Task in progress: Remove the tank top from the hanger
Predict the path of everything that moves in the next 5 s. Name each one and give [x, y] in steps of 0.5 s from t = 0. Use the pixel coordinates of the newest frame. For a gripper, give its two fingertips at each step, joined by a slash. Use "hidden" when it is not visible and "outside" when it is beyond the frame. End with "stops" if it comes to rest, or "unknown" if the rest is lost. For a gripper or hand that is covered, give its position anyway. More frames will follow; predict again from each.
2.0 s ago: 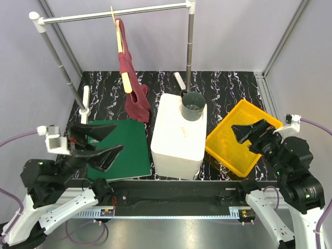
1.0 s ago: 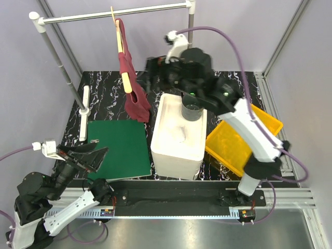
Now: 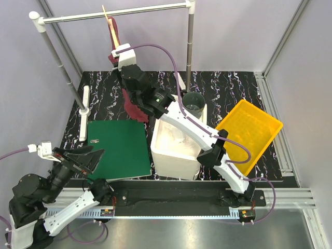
maroon tank top: [129, 82] [131, 86] [145, 104] [146, 123] [149, 135] [154, 143] [161, 152] [152, 152] [153, 154] [150, 155] [148, 155]
cream plastic hanger: [118, 50] [121, 54] [142, 72] [140, 101] [146, 116] [153, 122] [155, 122] [133, 105] [119, 96] [110, 96] [101, 88]
robot's left gripper: [92, 146]/[103, 149] [92, 145]/[101, 147] [94, 119]/[110, 120] [106, 107]/[125, 106] [105, 107]/[118, 106] [107, 110]/[107, 110] [97, 118]/[97, 118] [89, 128]/[102, 126] [104, 122]/[115, 123] [120, 104]/[128, 102] [124, 96]/[131, 93]
robot's right gripper: [121, 70]/[126, 68] [123, 70]/[128, 68] [159, 103]/[163, 101] [168, 133]/[171, 130] [176, 144]/[177, 140] [187, 152]/[188, 148] [204, 157]/[204, 153] [167, 133]/[170, 129] [146, 123]/[149, 119] [138, 121]/[142, 118] [134, 122]/[137, 119]

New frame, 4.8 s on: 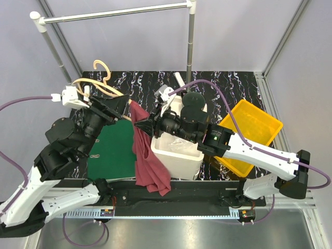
maroon tank top: [149, 156] [146, 153] [143, 159] stops
cream plastic hanger: [105, 96] [95, 74] [83, 59] [92, 80] [101, 96] [114, 94] [125, 71] [133, 56] [135, 58] [136, 49] [138, 45]
robot's left gripper: [120, 99]/[128, 95] [125, 87]/[125, 87] [113, 80]/[113, 80] [116, 93]/[117, 93] [122, 103]/[122, 103] [113, 115]/[119, 112] [103, 141]/[112, 136] [113, 153]/[125, 143] [116, 160]/[128, 148] stops
robot's right gripper: [135, 123]/[138, 119] [129, 118]/[132, 115] [125, 126]/[140, 112] [129, 133]/[141, 118] [125, 128]/[131, 121] [127, 122]/[129, 121] [134, 96]/[136, 95] [139, 72]/[140, 72] [140, 76]/[142, 76] [142, 72]/[143, 72] [142, 64]/[144, 64]

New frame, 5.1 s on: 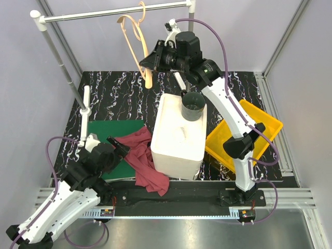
maroon tank top: [142, 161] [142, 161] [142, 161] [128, 147] [132, 150] [123, 152] [153, 90] [236, 69] [240, 116] [232, 141] [232, 142]
cream plastic hanger: [138, 46] [141, 46] [140, 50] [143, 47] [137, 45] [136, 43] [136, 46] [137, 46] [141, 49] [144, 46] [146, 45]
robot's left gripper: [116, 161]/[128, 148] [122, 160]/[132, 150] [132, 155]/[132, 155] [115, 127]/[115, 127] [117, 124]/[117, 124] [117, 123]/[118, 124] [93, 128]/[95, 136] [114, 133]/[121, 136] [119, 138]/[127, 139] [119, 146]/[130, 143] [120, 150]/[131, 146]
robot's right gripper: [142, 64]/[144, 64] [144, 82]/[158, 82] [161, 107]/[177, 100] [143, 148]/[154, 128] [115, 152]/[124, 130] [111, 137]/[111, 137] [149, 71]/[150, 70] [241, 30]/[242, 30] [248, 89]/[248, 89] [232, 121]/[250, 128] [223, 128]/[238, 136]

